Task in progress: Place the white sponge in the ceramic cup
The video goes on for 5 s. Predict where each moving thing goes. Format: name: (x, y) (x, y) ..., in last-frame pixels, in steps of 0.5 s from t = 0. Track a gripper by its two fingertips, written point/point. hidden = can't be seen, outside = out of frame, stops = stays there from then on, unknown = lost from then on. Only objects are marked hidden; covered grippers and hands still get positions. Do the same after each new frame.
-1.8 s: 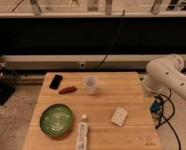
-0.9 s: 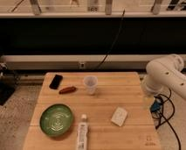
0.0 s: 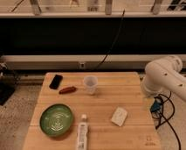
robot's right gripper: (143, 111)/(137, 90) (142, 114)/(134, 93) (139, 117)/(129, 96) (136, 120)/(124, 100) (134, 123)/(121, 104) (132, 126)/(118, 109) (131, 128)/(117, 111) (131, 128)/(117, 113) (132, 129)/(117, 114) (132, 129)/(118, 115) (129, 127)/(120, 118)

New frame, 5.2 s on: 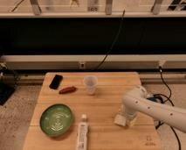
white sponge: (122, 117) (124, 116) (125, 114) (124, 109) (121, 104) (117, 98) (114, 93) (111, 89) (107, 85) (103, 82) (100, 80)
robot's right gripper: (127, 124)/(122, 119) (126, 123)/(125, 121) (127, 119)/(125, 117) (125, 112)/(124, 110) (122, 106)/(121, 104) (118, 101)/(117, 99) (116, 96)/(114, 94) (112, 90)/(110, 89) (109, 87)/(107, 86) (105, 84)/(104, 83) (102, 82)/(100, 81)

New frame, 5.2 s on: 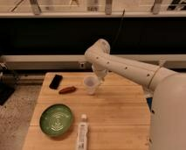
white sponge: (99, 79) (96, 78) (95, 78) (95, 77) (95, 76) stops
robot's right gripper: (102, 82)/(101, 81) (99, 80)/(97, 79) (98, 79)/(96, 78) (98, 78)/(96, 78) (99, 78)/(97, 77) stops

